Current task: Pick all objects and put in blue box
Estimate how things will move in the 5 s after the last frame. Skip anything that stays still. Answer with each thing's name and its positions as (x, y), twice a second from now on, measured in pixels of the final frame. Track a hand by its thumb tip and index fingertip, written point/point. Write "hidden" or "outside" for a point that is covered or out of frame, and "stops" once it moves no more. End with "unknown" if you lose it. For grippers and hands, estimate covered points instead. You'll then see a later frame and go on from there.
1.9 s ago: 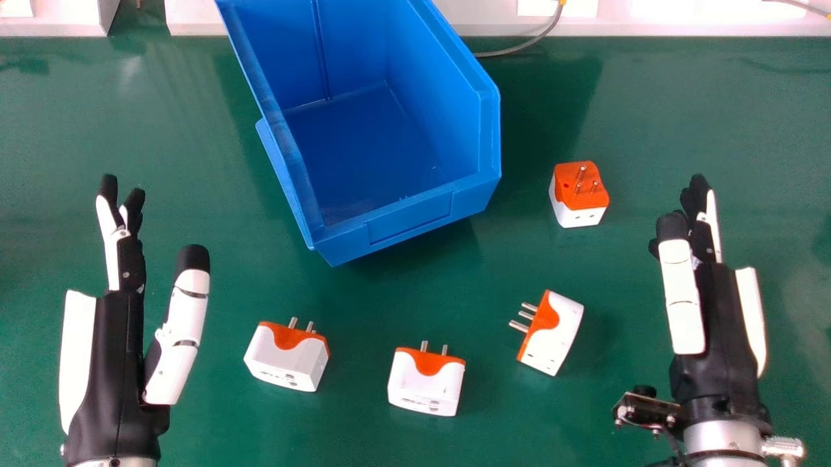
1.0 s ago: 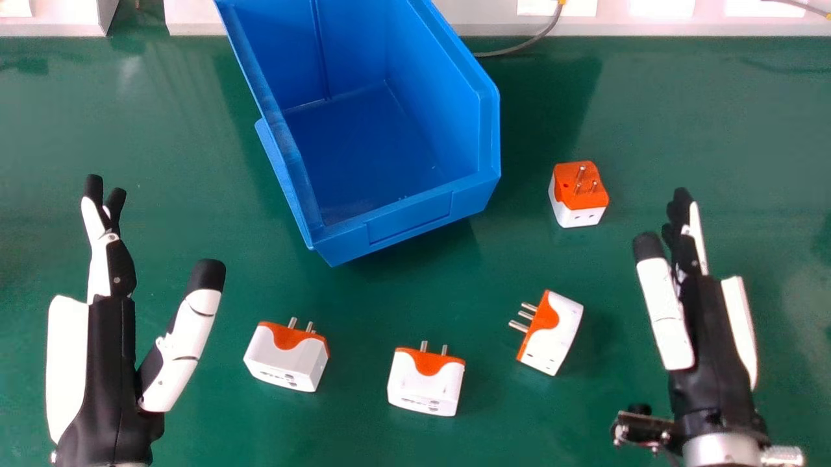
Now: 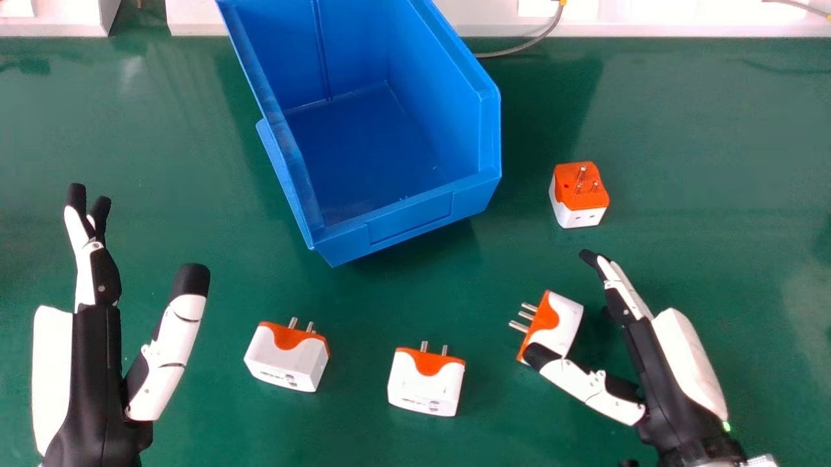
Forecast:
white and orange plug adapter: (548, 332) (548, 332) (548, 332) (548, 332) (548, 330) (546, 319) (548, 313) (565, 323) (564, 313) (492, 246) (412, 136)
left robot hand: (193, 270)/(77, 189) (188, 268)/(73, 188) (183, 267)/(70, 186) (180, 264)/(67, 184) (182, 262)/(66, 181) (183, 264)/(65, 181) (182, 263)/(64, 184) (193, 258)/(73, 175) (204, 256)/(82, 171) stops
right robot hand: (531, 352)/(586, 256) (525, 357)/(575, 252) (518, 363)/(564, 249) (516, 379)/(554, 257) (522, 377)/(542, 260) (526, 371)/(534, 259) (531, 363)/(536, 274) (543, 371)/(549, 285) (539, 366)/(543, 271) (470, 305)/(463, 202) (393, 198)/(382, 92)

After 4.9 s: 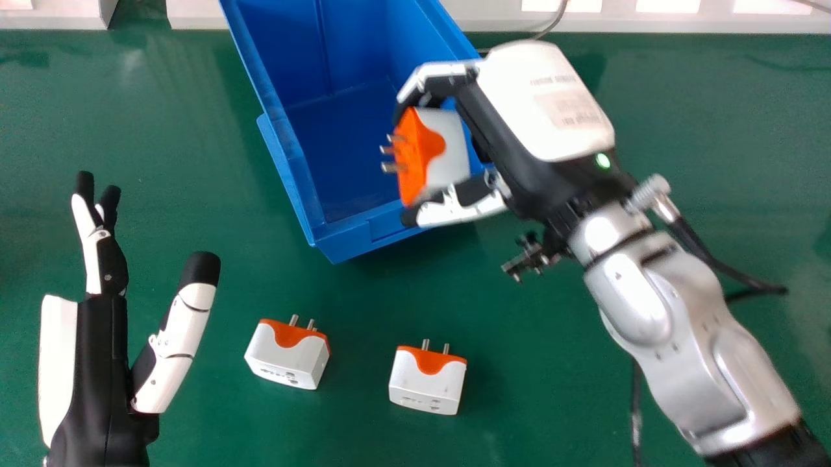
white and orange plug adapter: (428, 157) (347, 54) (359, 79) (371, 104) (356, 143) (345, 192) stops
left robot hand: (204, 258)/(84, 176) (205, 261)/(86, 179) (206, 269)/(87, 187) (208, 278)/(88, 196) (215, 271)/(96, 190) (222, 261)/(104, 182) (227, 260)/(110, 182) (231, 260)/(115, 183) (229, 260)/(113, 185) (229, 257)/(112, 179) (231, 251)/(111, 171)
right robot hand: (408, 218)/(399, 113) (332, 121)/(316, 10) (349, 139)/(332, 35) (365, 157)/(348, 60) (344, 155)/(332, 43) (325, 141)/(316, 0) (333, 180)/(339, 17) (355, 242)/(371, 68) (417, 385)/(428, 234) (424, 430)/(425, 302) (418, 436)/(412, 326)

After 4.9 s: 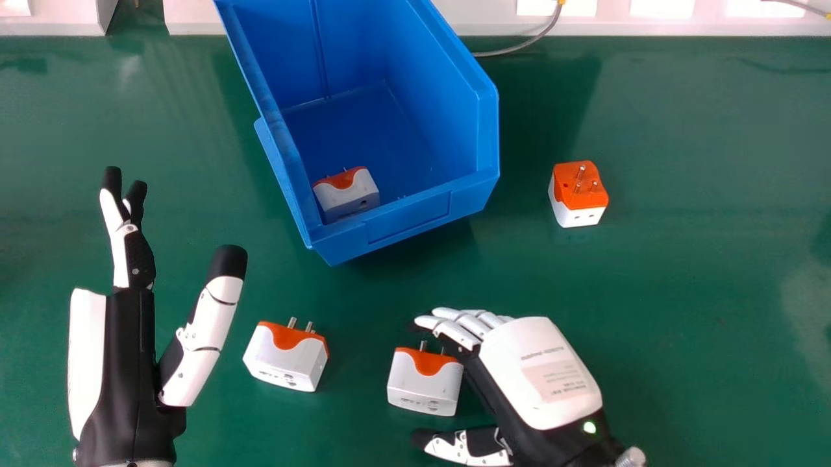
white and orange plug adapter: (426, 380) (424, 378) (424, 377) (430, 383) (436, 347) (421, 213) (350, 70) (337, 64) (333, 93) (310, 126) (310, 126)
right robot hand: (418, 438)/(413, 326) (417, 428)/(409, 328) (415, 421)/(408, 333) (418, 428)/(417, 345) (423, 391)/(425, 307) (406, 261)/(408, 170) (338, 119)/(335, 27) (335, 102)/(331, 18) (348, 115)/(344, 39) (347, 115)/(344, 44) (331, 84)/(340, 0)

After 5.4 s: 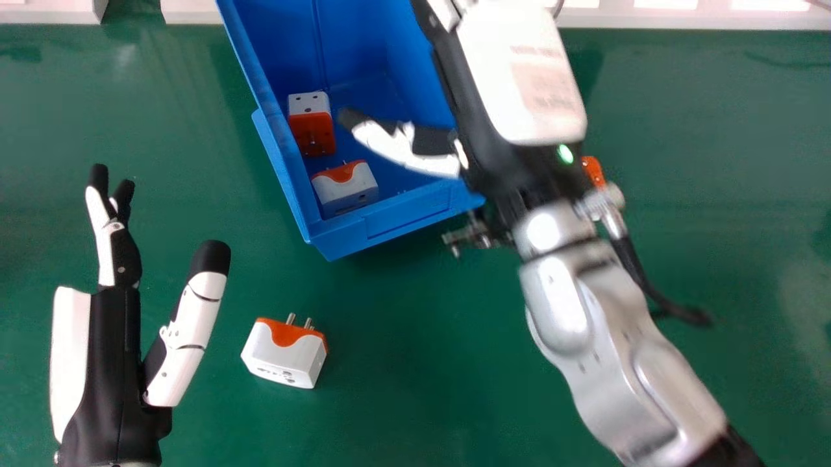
white and orange plug adapter: (287, 355) (287, 355) (287, 355) (287, 355) (287, 355) (287, 355) (287, 355) (293, 360) (304, 368) (312, 368) (349, 363)
left robot hand: (214, 246)/(99, 170) (191, 250)/(74, 176) (175, 244)/(60, 173) (177, 241)/(58, 170) (175, 247)/(53, 176) (175, 253)/(50, 182) (176, 254)/(50, 185) (178, 253)/(49, 186) (178, 252)/(46, 187) (179, 252)/(44, 185) (183, 247)/(49, 181)
right robot hand: (345, 117)/(383, 0) (379, 362)/(365, 205) (360, 455)/(328, 328) (309, 448)/(258, 324) (288, 440)/(211, 333) (291, 438)/(221, 337) (299, 422)/(239, 324) (306, 417)/(252, 329) (311, 422)/(266, 348) (313, 420)/(275, 347) (343, 419)/(309, 339)

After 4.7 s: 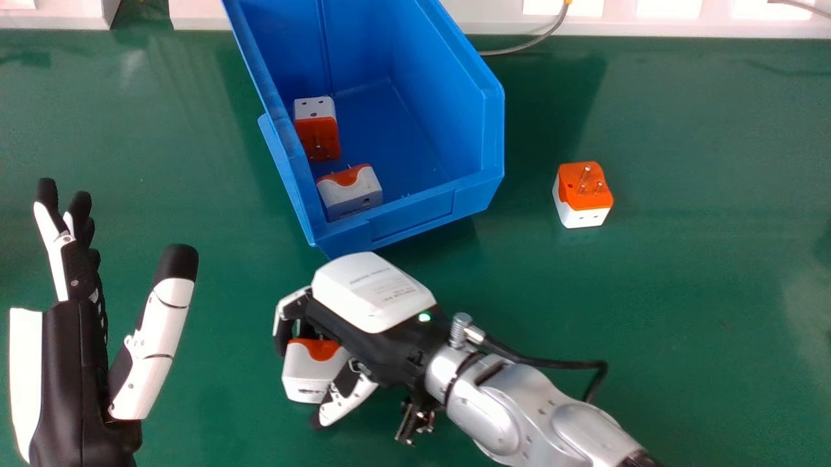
white and orange plug adapter: (317, 370) (370, 359) (426, 274) (406, 213) (385, 153) (365, 92) (379, 117) (393, 141) (401, 156) stops
left robot hand: (180, 250)/(45, 183) (184, 245)/(52, 179) (191, 241)/(60, 171) (192, 245)/(62, 175) (193, 249)/(65, 179) (195, 253)/(68, 183) (198, 248)/(72, 177) (202, 243)/(77, 172) (205, 237)/(81, 163) (207, 230)/(84, 153) (206, 226)/(86, 148)
right robot hand: (317, 422)/(280, 349) (361, 418)/(328, 332) (403, 336)/(384, 241) (387, 269)/(368, 182) (372, 202)/(352, 122) (357, 135)/(336, 62) (355, 130)/(335, 56) (353, 126)/(334, 50) (352, 139)/(336, 28) (388, 230)/(382, 68) (474, 324)/(489, 161)

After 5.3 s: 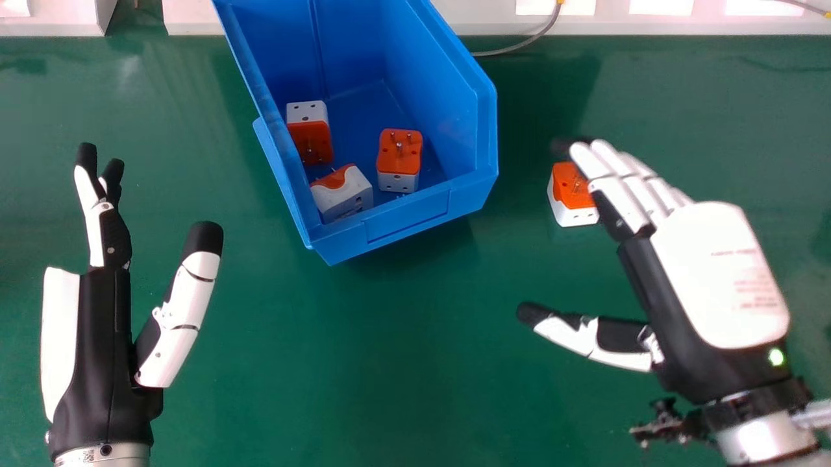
white and orange plug adapter: (579, 193) (579, 193) (580, 192) (582, 187) (583, 185) (582, 187) (572, 193) (569, 194) (561, 195) (538, 195) (515, 199)
left robot hand: (205, 227)/(87, 149) (202, 227)/(86, 149) (198, 227)/(78, 149) (183, 225)/(59, 150) (177, 223)/(49, 150) (174, 221)/(44, 148) (158, 225)/(29, 151) (151, 229)/(14, 149) (155, 227)/(16, 146) (164, 224)/(29, 146) (174, 217)/(45, 142)
right robot hand: (522, 313)/(556, 147) (538, 244)/(584, 99) (542, 223)/(579, 111) (559, 224)/(587, 130) (562, 214)/(590, 126) (562, 231)/(580, 150) (551, 231)/(577, 158) (544, 229)/(577, 160) (539, 234)/(565, 157) (520, 244)/(535, 150) (497, 257)/(510, 146)

